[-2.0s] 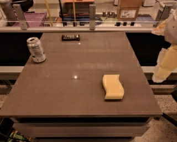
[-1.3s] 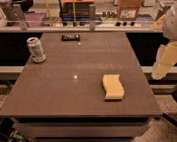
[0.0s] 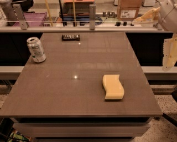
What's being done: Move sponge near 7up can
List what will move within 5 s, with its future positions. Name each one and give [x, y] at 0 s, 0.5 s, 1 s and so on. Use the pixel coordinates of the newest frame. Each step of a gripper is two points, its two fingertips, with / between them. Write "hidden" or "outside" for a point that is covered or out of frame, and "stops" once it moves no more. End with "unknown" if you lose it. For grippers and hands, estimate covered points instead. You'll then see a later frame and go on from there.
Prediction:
robot gripper: [132, 23]/[165, 70] [125, 31]/[167, 72] [118, 39]/[167, 75] [115, 47]/[165, 78] [113, 50]/[162, 79] [108, 58]/[155, 83] [103, 65]/[149, 87] [98, 72]/[143, 90] [94, 78]/[138, 90] [93, 83]/[134, 91] [98, 86]/[132, 90]

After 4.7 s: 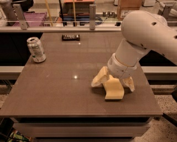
yellow sponge: [113, 87] [117, 88] [120, 89] [119, 88] [117, 86] [111, 80] [107, 74] [99, 67] [90, 64] [81, 61] [75, 59]
robot gripper: [92, 85]/[133, 91] [101, 87]/[131, 90] [110, 88]/[130, 90] [109, 87]/[128, 89] [107, 86]/[126, 88] [102, 80]/[119, 82] [99, 74]/[116, 77] [91, 66]/[108, 70] [82, 62]/[98, 67] [73, 58]/[89, 64] [67, 56]/[82, 62]

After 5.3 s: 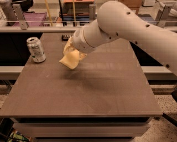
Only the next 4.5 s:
yellow sponge: [72, 58] [69, 56] [66, 54] [59, 55] [57, 57] [58, 59] [58, 61] [56, 62] [53, 63] [51, 64]
robot gripper: [64, 54]/[79, 60] [62, 52]/[77, 58] [59, 50]/[74, 56] [52, 52]/[67, 57] [50, 55]/[66, 59] [50, 57]/[66, 61] [51, 59]/[66, 63] [47, 58]/[66, 64] [38, 54]/[65, 64] [32, 51]/[65, 64]

